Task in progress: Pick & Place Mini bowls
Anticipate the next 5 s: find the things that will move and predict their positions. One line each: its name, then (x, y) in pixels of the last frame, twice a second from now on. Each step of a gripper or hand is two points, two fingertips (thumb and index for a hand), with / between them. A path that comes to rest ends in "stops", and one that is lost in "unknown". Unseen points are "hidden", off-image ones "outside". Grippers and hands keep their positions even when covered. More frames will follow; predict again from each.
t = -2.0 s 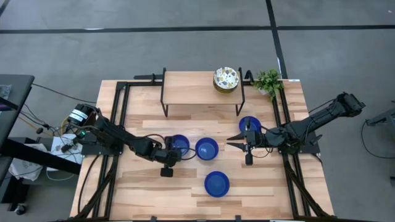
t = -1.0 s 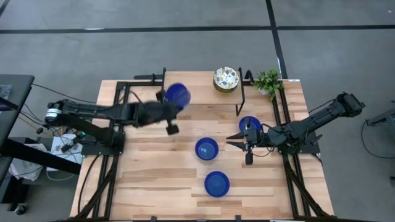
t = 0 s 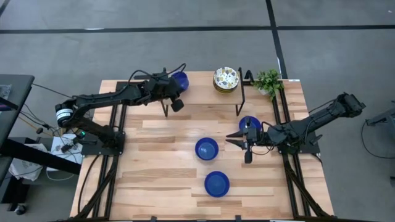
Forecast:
blue mini bowl: (250, 126) (250, 126) (250, 126) (250, 126) (250, 126) (250, 126) (251, 127) (236, 129) (209, 110) (186, 90) (180, 83)
robot's left gripper: (183, 88)/(183, 90) (183, 88)/(185, 93) (190, 118)/(191, 123) (186, 150)/(186, 154) (186, 150)/(186, 154) (187, 150)/(186, 154) (186, 150)/(186, 154) (181, 151)/(180, 156) (170, 138)/(171, 143) stops
robot's right gripper: (226, 140)/(226, 137) (226, 140)/(226, 137) (230, 139)/(230, 137) (243, 134)/(244, 131) (244, 140)/(247, 132) (246, 138)/(248, 132) (248, 138)/(248, 138) (235, 144)/(235, 144) (210, 123)/(210, 123) (184, 103)/(184, 103) (185, 95)/(185, 95)

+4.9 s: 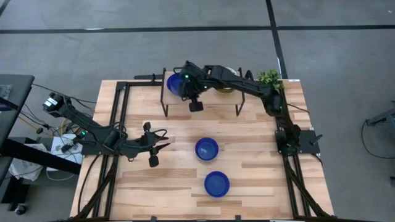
robot's left gripper: (169, 139)/(170, 143) (170, 139)/(171, 143) (170, 139)/(171, 143) (170, 138)/(171, 143) (170, 138)/(171, 143) (170, 139)/(171, 143) (170, 139)/(171, 143) (170, 139)/(171, 143) (171, 141)/(172, 145) (181, 147)/(182, 151) (182, 147)/(183, 151)
robot's right gripper: (184, 96)/(184, 96) (181, 91)/(181, 91) (178, 93)/(178, 93) (183, 93)/(183, 92) (184, 95)/(183, 91) (185, 93)/(185, 88) (181, 86)/(181, 82) (182, 92)/(182, 88) (189, 93)/(188, 88) (206, 128)/(205, 126) (223, 140)/(223, 140)

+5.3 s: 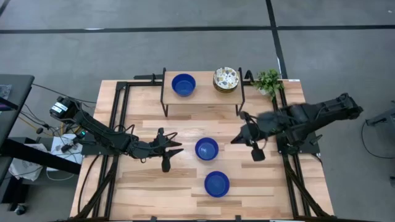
hand on the right: outside outside outside outside outside outside (106, 51)/(102, 56) (207, 32)/(204, 38) outside outside outside
robot's left gripper: (183, 145)/(184, 149) (183, 141)/(184, 145) (183, 141)/(184, 145) (183, 141)/(185, 145) (183, 141)/(185, 145) (184, 140)/(185, 144) (186, 142)/(187, 146) (193, 140)/(193, 144) (195, 147)/(195, 151) (201, 134)/(203, 141) (200, 137)/(201, 143)
robot's right gripper: (231, 143)/(231, 143) (232, 158)/(232, 158) (226, 165)/(226, 165) (224, 165)/(224, 165) (224, 165)/(224, 165) (229, 163)/(229, 163) (229, 156)/(229, 156) (232, 163)/(232, 163) stops

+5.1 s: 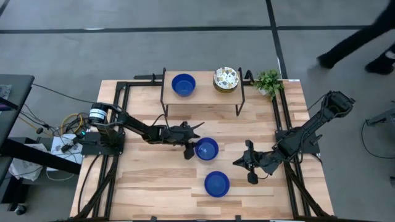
blue mini bowl: (207, 149) (206, 148) (202, 156) (201, 160) (202, 153) (191, 107) (183, 79) stops
hand on the right: outside outside outside outside outside outside outside outside outside (382, 13)/(376, 15) (348, 57)/(342, 57)
robot's left gripper: (200, 138)/(201, 144) (198, 140)/(199, 146) (198, 148)/(198, 150) (200, 149)/(200, 149) (200, 145)/(201, 145) (183, 99)/(183, 99) (174, 73)/(174, 73) (173, 74)/(174, 74) (172, 75)/(175, 76) (168, 71)/(171, 73) (160, 65)/(162, 66)

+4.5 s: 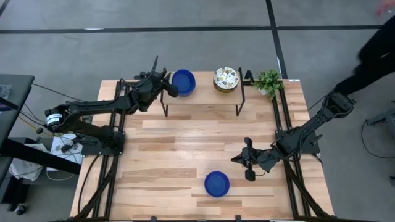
hand on the right: (382, 13)/(376, 15) (348, 57)/(342, 57) (371, 149)/(372, 154) outside outside outside outside outside outside outside outside
robot's left gripper: (168, 71)/(171, 73) (160, 65)/(162, 66) (163, 59)/(164, 59) (164, 57)/(164, 57) (169, 56)/(170, 56) (165, 54)/(166, 54) (174, 73)/(175, 73) (187, 120)/(187, 120) (185, 154)/(185, 155) (185, 160)/(185, 162) (189, 159)/(189, 162)
robot's right gripper: (231, 160)/(231, 160) (230, 157)/(230, 157) (227, 152)/(227, 152) (225, 150)/(225, 150) (224, 148)/(224, 148) (222, 143)/(222, 143) (215, 127)/(215, 127) (212, 78)/(212, 78) (203, 115)/(203, 115) (232, 171)/(232, 171) (222, 172)/(221, 168)

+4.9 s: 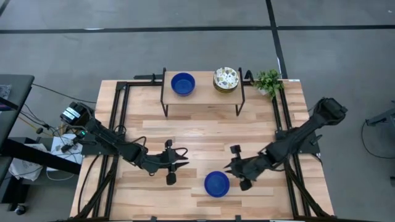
blue mini bowl: (217, 184) (217, 184) (217, 182) (218, 183) (218, 183) (218, 183) (217, 182) (215, 176) (204, 151) (185, 100) (179, 75)
robot's left gripper: (188, 159)/(189, 163) (189, 160)/(189, 164) (189, 159)/(189, 163) (189, 159)/(189, 163) (189, 159)/(189, 163) (189, 159)/(189, 163) (189, 159)/(189, 163) (189, 159)/(189, 163) (183, 160)/(183, 164) (172, 148)/(172, 151) (172, 149)/(172, 153)
robot's right gripper: (225, 171)/(225, 168) (219, 178)/(216, 169) (218, 178)/(215, 170) (216, 178)/(214, 171) (215, 176)/(212, 169) (216, 174)/(215, 167) (217, 172)/(216, 170) (216, 168)/(216, 168) (205, 144)/(205, 144) (189, 81)/(189, 81) (186, 63)/(186, 63)

